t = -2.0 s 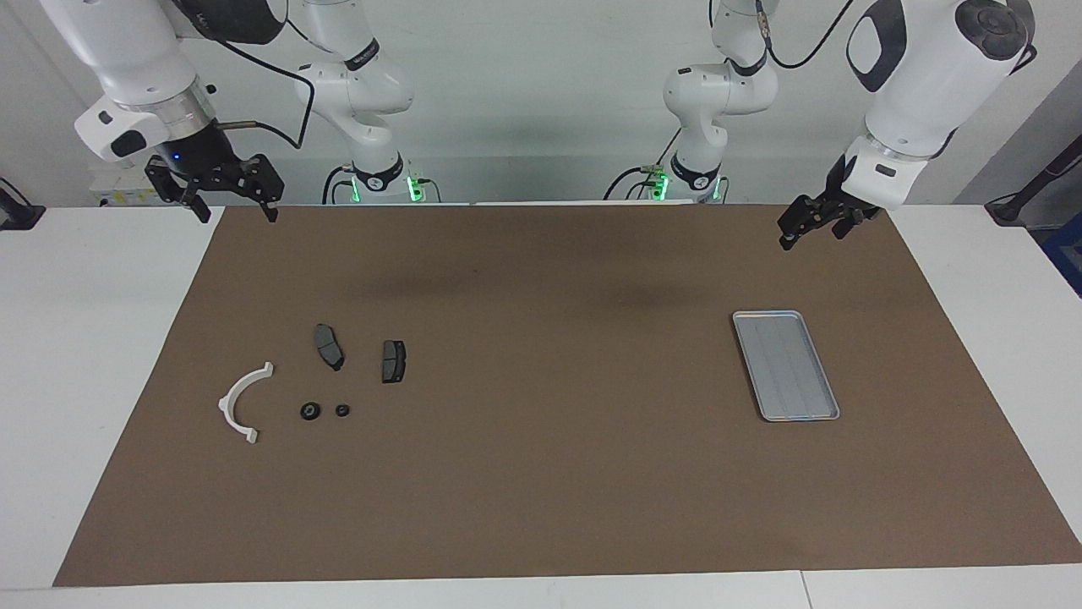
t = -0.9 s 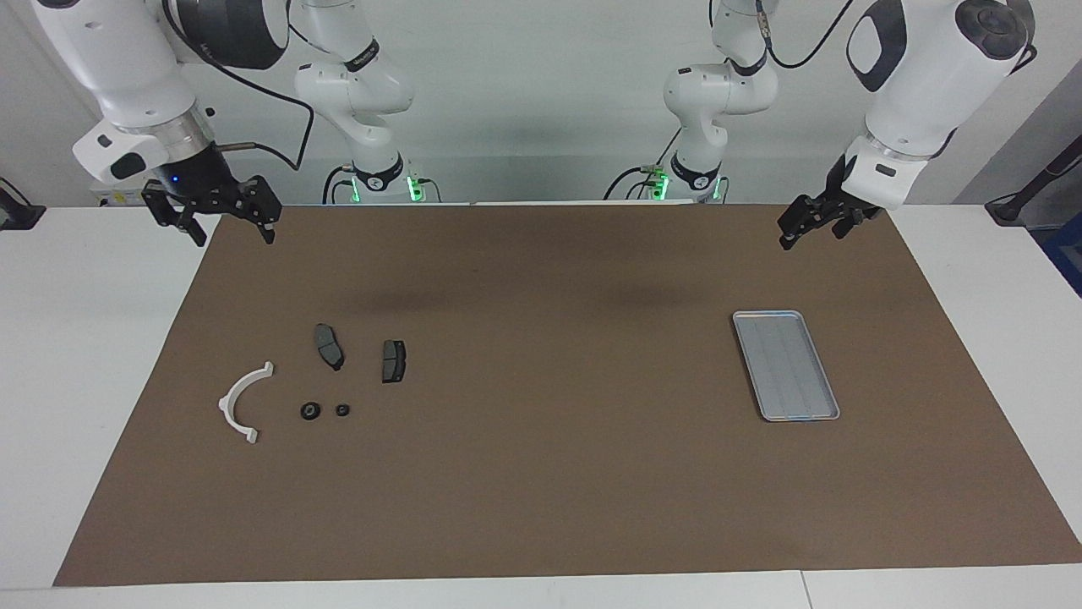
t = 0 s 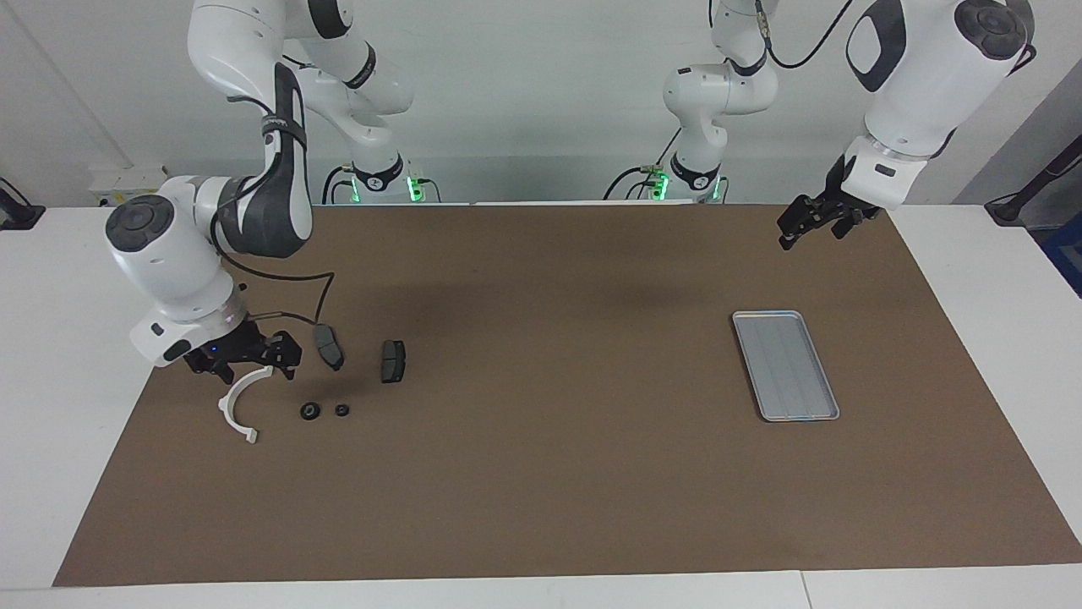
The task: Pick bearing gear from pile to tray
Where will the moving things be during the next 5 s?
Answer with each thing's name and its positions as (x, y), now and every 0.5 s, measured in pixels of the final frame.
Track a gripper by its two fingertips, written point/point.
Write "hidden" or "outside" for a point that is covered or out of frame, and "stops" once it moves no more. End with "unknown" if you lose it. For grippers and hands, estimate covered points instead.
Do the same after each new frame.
robot's right gripper: (233, 379)/(289, 375) (248, 403)/(302, 399) (263, 414)/(316, 409) (267, 420)/(319, 415) (282, 421)/(333, 415) stops

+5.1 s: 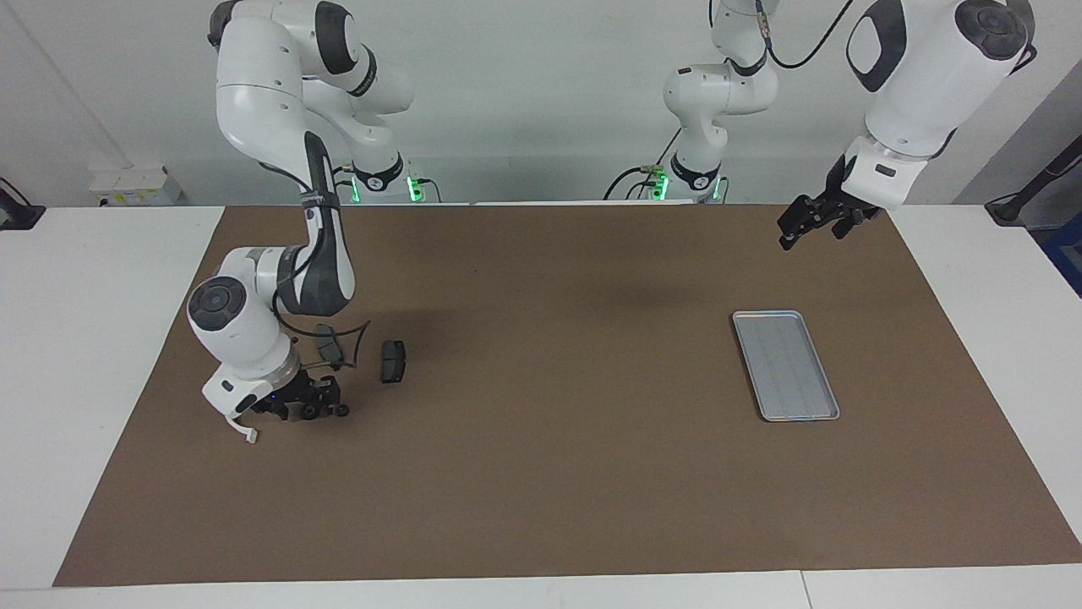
larger black bearing gear: (309, 411) (309, 411) (309, 411) (326, 392) (476, 324) (549, 306) (548, 327) (549, 342) stops
robot's left gripper: (789, 244)/(837, 234) (789, 244)/(837, 234) (789, 244)/(837, 234) (789, 244)/(837, 234) (789, 244)/(837, 234) (789, 244)/(837, 234) (789, 244)/(837, 234) (789, 244)/(837, 233) (787, 243)/(835, 233) (783, 246)/(831, 236) (714, 260)/(761, 248)
robot's right gripper: (287, 415)/(328, 411) (294, 413)/(327, 409) (301, 413)/(320, 411) (305, 377)/(327, 375) (481, 319)/(501, 321) (539, 315)/(558, 316) (543, 333)/(560, 334) (542, 345)/(558, 347) (540, 347)/(558, 349) (513, 348)/(558, 352) (385, 380)/(438, 379)

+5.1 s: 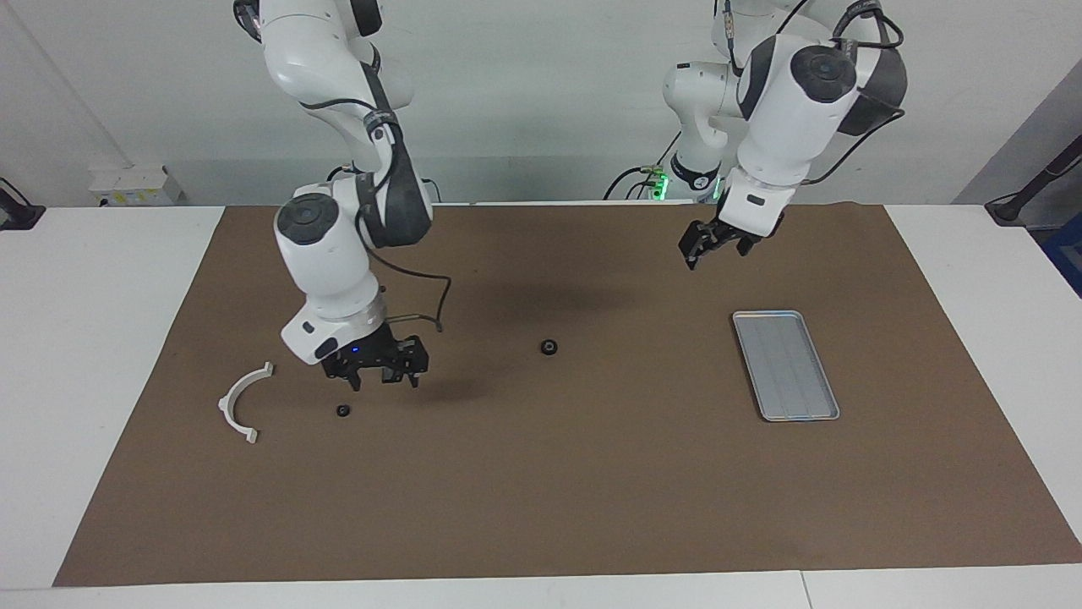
larger black bearing gear: (548, 347) (548, 347) (548, 347) (548, 347) (548, 347) (548, 347) (548, 347) hidden hidden hidden (738, 345)
smaller black bearing gear: (341, 409) (341, 409) (341, 409) (341, 409) (341, 409) (341, 409) (341, 409) (341, 409) (340, 408) (344, 396) (442, 336)
robot's left gripper: (691, 266)/(737, 253) (608, 304)/(650, 288) (542, 338)/(580, 320) (537, 350)/(574, 331) (526, 355)/(563, 335) (531, 356)/(562, 338) (536, 359)/(561, 344) (540, 358)/(553, 350) (551, 359)/(564, 351) (625, 361)/(639, 354) (738, 350)/(754, 347)
robot's right gripper: (352, 389)/(405, 385) (307, 403)/(360, 395) (317, 415)/(365, 407) (312, 411)/(358, 402) (314, 410)/(359, 401) (315, 413)/(359, 405) (316, 412)/(360, 406) (321, 414)/(361, 410) (334, 417)/(348, 416) (328, 398)/(342, 397) (439, 338)/(453, 340)

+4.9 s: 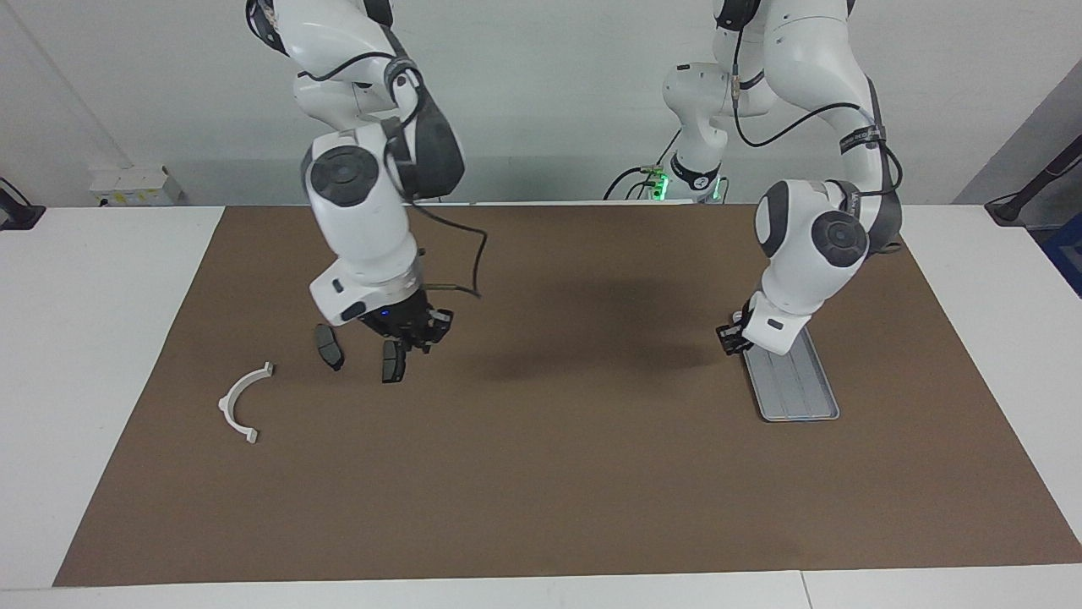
larger black bearing gear: (732, 345) (755, 344) (764, 342) stops
smaller black bearing gear: (418, 345) (524, 308) (561, 308) (564, 324) (559, 335) stops
robot's left gripper: (727, 352)/(743, 348) (750, 352)/(766, 350) (771, 345)/(787, 344) (763, 339)/(778, 338) (760, 341)/(775, 339) (757, 340)/(774, 338) (760, 338)/(802, 332) (714, 340)/(755, 329) (631, 329)/(669, 313) (555, 336)/(592, 317) (545, 348)/(582, 328)
robot's right gripper: (413, 347)/(427, 349) (532, 296)/(545, 300) (559, 310)/(571, 313) (559, 327)/(570, 330) (555, 335)/(566, 338) (548, 339)/(563, 344) (521, 337)/(563, 350) (399, 353)/(453, 355) (280, 292)/(342, 288) (243, 240)/(305, 238) (227, 233)/(289, 233)

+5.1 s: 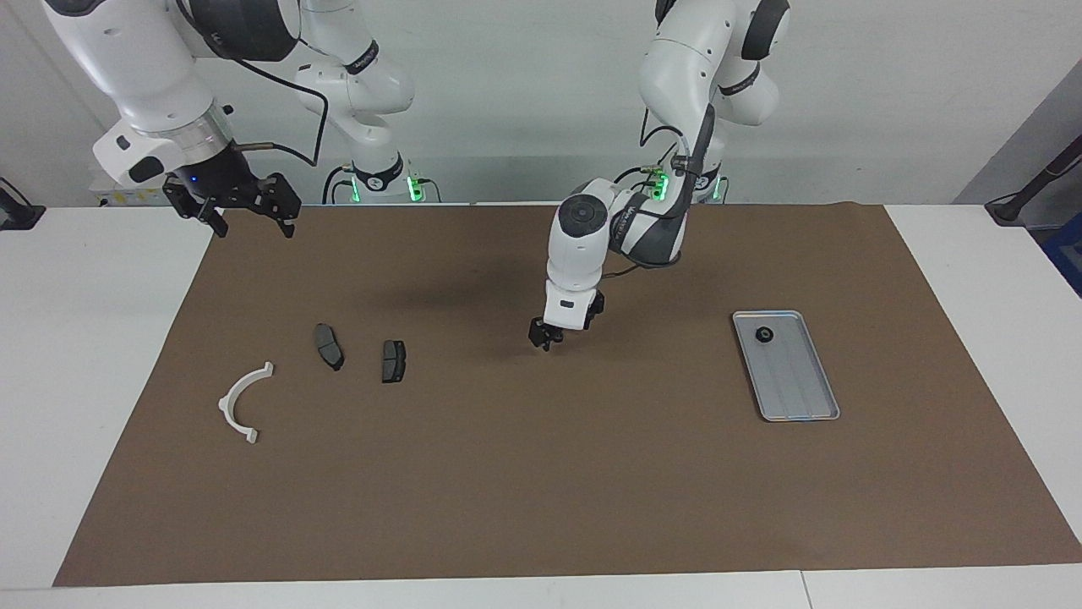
smaller black bearing gear: (558, 337) (558, 337) (558, 337) (558, 337) (558, 337) (577, 339) (663, 349) (738, 355) (766, 366) (781, 379) (787, 381)
robot's left gripper: (545, 349)/(581, 329) (542, 347)/(572, 330) (543, 345)/(569, 330) (545, 344)/(566, 332) (551, 341)/(560, 336) (575, 344)/(584, 338) (674, 353)/(684, 348) (748, 361)/(759, 358) (779, 370)/(790, 368) (780, 385)/(790, 382) (786, 384)/(797, 382)

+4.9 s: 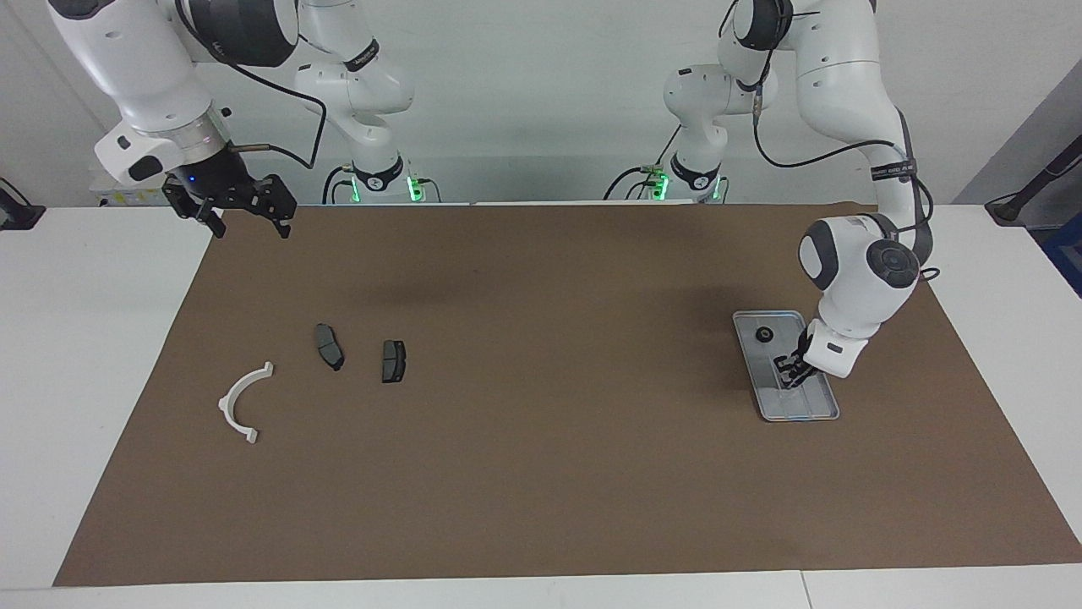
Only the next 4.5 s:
robot's left gripper: (790, 384)/(800, 381) (783, 384)/(794, 381) (775, 381)/(813, 372) (799, 335)/(844, 324) (804, 250)/(851, 239) (800, 245)/(848, 235) (787, 269)/(834, 261) (795, 269)/(842, 260) (793, 268)/(841, 259) (805, 252)/(855, 244)

